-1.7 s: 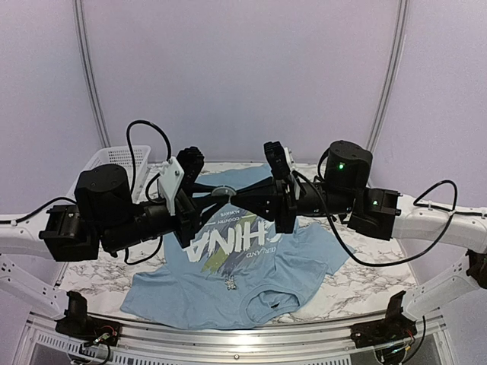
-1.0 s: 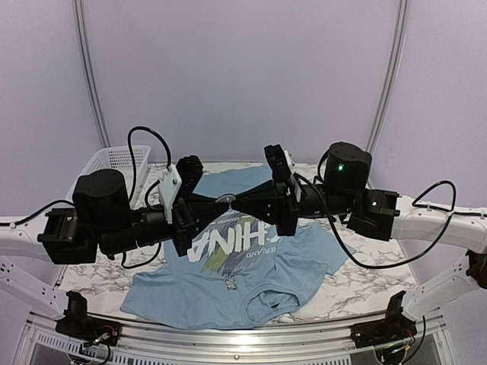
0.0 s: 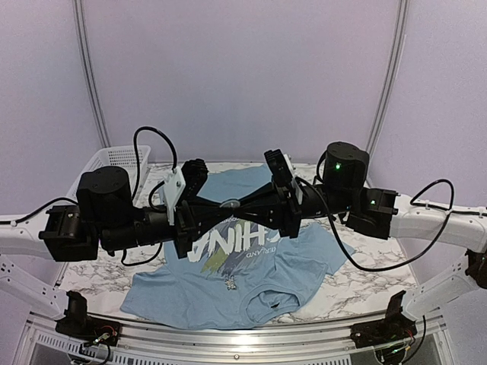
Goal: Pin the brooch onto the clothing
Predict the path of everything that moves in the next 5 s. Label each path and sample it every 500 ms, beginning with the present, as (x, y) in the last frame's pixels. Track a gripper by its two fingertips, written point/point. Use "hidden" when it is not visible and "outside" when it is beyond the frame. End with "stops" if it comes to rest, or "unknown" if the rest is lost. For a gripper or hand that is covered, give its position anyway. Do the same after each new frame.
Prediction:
round badge brooch: (230, 206) (229, 203) (227, 199) (226, 199) (226, 200) (228, 200) (227, 198) (230, 198) (230, 195) (234, 201) (236, 209)
robot's left gripper: (231, 211)/(231, 211) (226, 204)/(231, 212) (213, 187)/(230, 207) (215, 186)/(227, 201) (221, 193)/(229, 204) (226, 196)/(229, 200) (224, 194)/(229, 199) (226, 197)/(228, 199) (210, 183)/(225, 202) (199, 182)/(213, 201) (222, 210)/(228, 225)
robot's right gripper: (234, 213)/(233, 209) (234, 211)/(234, 211) (233, 206)/(233, 206) (233, 207)/(233, 207) (232, 209)/(232, 209) (232, 206)/(232, 206) (232, 206)/(232, 206) (233, 204)/(233, 204) (237, 201)/(237, 201) (241, 208)/(241, 208) (245, 214)/(245, 214)

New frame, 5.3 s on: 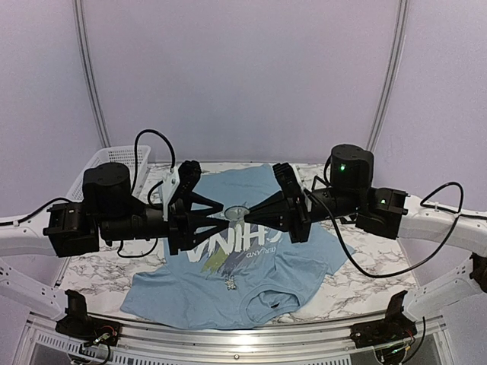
round badge brooch: (237, 213) (237, 215) (237, 217) (240, 216) (252, 221) (283, 235) (298, 236) (303, 233) (288, 258) (282, 288) (273, 274)
blue printed T-shirt: (232, 252) (232, 252) (232, 252) (232, 252) (232, 252) (232, 252) (230, 252) (229, 252) (229, 252) (219, 256) (218, 256)
small silver brooch: (231, 283) (231, 283) (231, 283) (231, 283) (231, 283) (231, 283) (228, 282) (227, 281) (227, 281) (213, 287) (211, 287)
robot's left gripper: (222, 208)/(228, 224) (226, 216)/(226, 216) (227, 220)/(227, 220) (229, 222)/(229, 222) (206, 197)/(220, 211) (241, 249)/(247, 257) (226, 255)/(233, 262) (209, 245)/(220, 256) (174, 266)/(187, 271) (151, 271)/(166, 273) (193, 252)/(206, 261)
robot's right gripper: (245, 218)/(245, 218) (244, 221)/(244, 221) (244, 221)/(244, 221) (244, 220)/(244, 220) (258, 223)/(258, 223) (285, 238)/(285, 238) (302, 236)/(302, 236) (304, 233)/(304, 233) (288, 257)/(288, 257) (285, 300)/(285, 300) (279, 267)/(279, 267)

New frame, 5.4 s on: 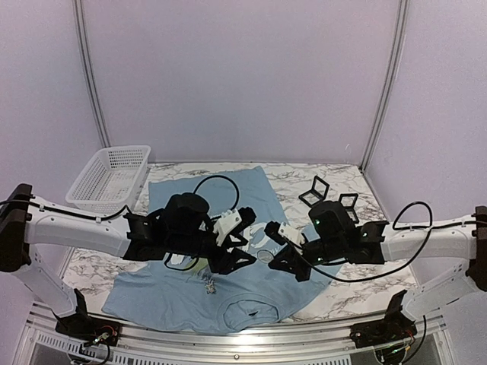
round badge brooch: (265, 256) (264, 259) (265, 249) (270, 231) (272, 227) (272, 227) (276, 231) (285, 242) (286, 258) (279, 259) (274, 273)
robot's left gripper: (246, 243)/(254, 260) (256, 255)/(258, 261) (262, 252)/(262, 252) (265, 233)/(265, 233) (266, 230)/(266, 230) (266, 231)/(266, 231) (260, 225)/(266, 238) (252, 255)/(259, 265) (255, 267)/(260, 280) (252, 278)/(252, 278) (250, 276)/(250, 276)
robot's right gripper: (270, 265)/(270, 265) (266, 269)/(266, 269) (271, 263)/(272, 253) (279, 242)/(280, 232) (279, 238)/(278, 229) (278, 232)/(278, 230) (276, 225)/(276, 225) (286, 247)/(286, 247) (286, 252)/(286, 252) (277, 257)/(277, 257) (266, 270)/(266, 270)

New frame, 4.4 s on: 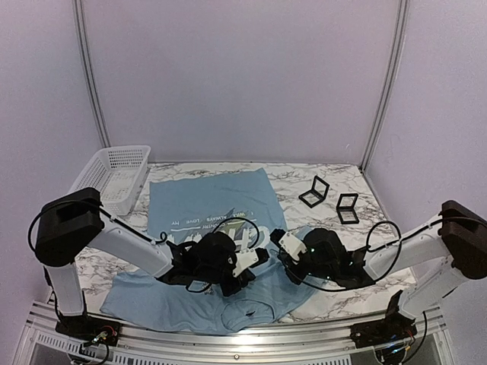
round badge brooch: (280, 257) (275, 272) (263, 275) (260, 275) (256, 274) (254, 274) (256, 273) (259, 268) stops
robot's left gripper: (253, 278)/(253, 278) (249, 276)/(249, 276) (249, 276)/(249, 276) (247, 275)/(248, 276) (244, 262)/(248, 275) (248, 272)/(248, 272) (248, 275)/(248, 275) (251, 269)/(251, 269) stops
robot's right gripper: (279, 257)/(279, 257) (267, 268)/(267, 268) (261, 271)/(261, 271) (257, 276)/(257, 275) (259, 274)/(259, 274) (259, 276)/(259, 276) (261, 279)/(262, 268) (260, 284)/(260, 275) (262, 272)/(262, 265) (259, 271)/(259, 267) (259, 274)/(258, 270)

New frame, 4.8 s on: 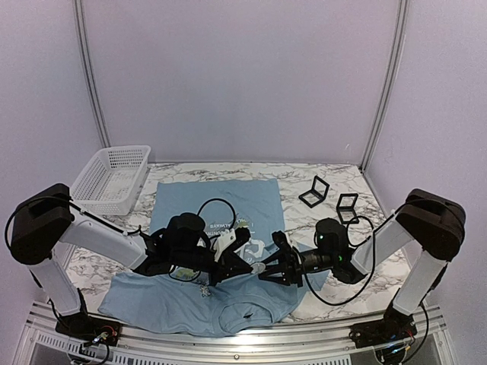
round badge brooch: (258, 268) (257, 268) (255, 267) (253, 264) (251, 261) (251, 260) (251, 260) (251, 259) (253, 259) (252, 262) (253, 265)
robot's right gripper: (259, 276)/(258, 268) (258, 273)/(258, 272) (255, 272)/(255, 272) (252, 269)/(252, 269) (250, 266)/(250, 265) (251, 264)/(251, 263) (250, 263)/(251, 261) (250, 263)/(251, 261) (253, 261)/(254, 258) (256, 258)/(258, 252) (267, 267)/(268, 257)

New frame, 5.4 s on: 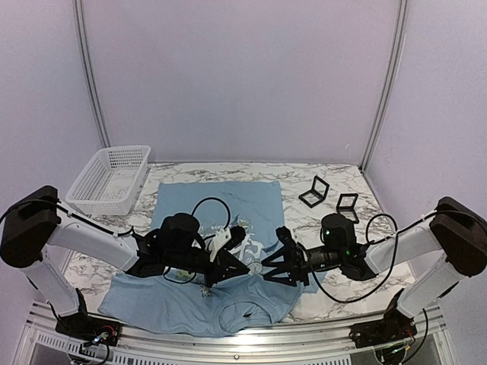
round badge brooch: (255, 268) (254, 270) (255, 265) (250, 274) (247, 281) (247, 283) (253, 264) (254, 260) stops
blue printed T-shirt: (215, 262) (216, 262) (216, 262) (216, 262) (216, 262) (216, 262) (220, 249) (220, 245) stops
small silver brooch: (205, 290) (205, 290) (205, 290) hidden hidden (205, 290) (202, 275) (200, 270) stops
robot's left gripper: (248, 271)/(248, 271) (248, 274)/(248, 274) (247, 268)/(247, 268) (244, 270)/(244, 270) (240, 271)/(238, 293) (205, 218)/(220, 234) (185, 199)/(200, 205) (178, 189)/(195, 199) (154, 233)/(172, 240) (150, 228)/(169, 234) (85, 197)/(116, 193)
robot's right gripper: (264, 277)/(263, 265) (258, 272)/(257, 266) (259, 270)/(259, 262) (277, 242)/(281, 235) (283, 252)/(289, 249) (291, 260)/(291, 260) (311, 254)/(311, 254) (296, 226)/(297, 225) (279, 205)/(279, 205) (282, 201)/(288, 200) (311, 178)/(333, 174)

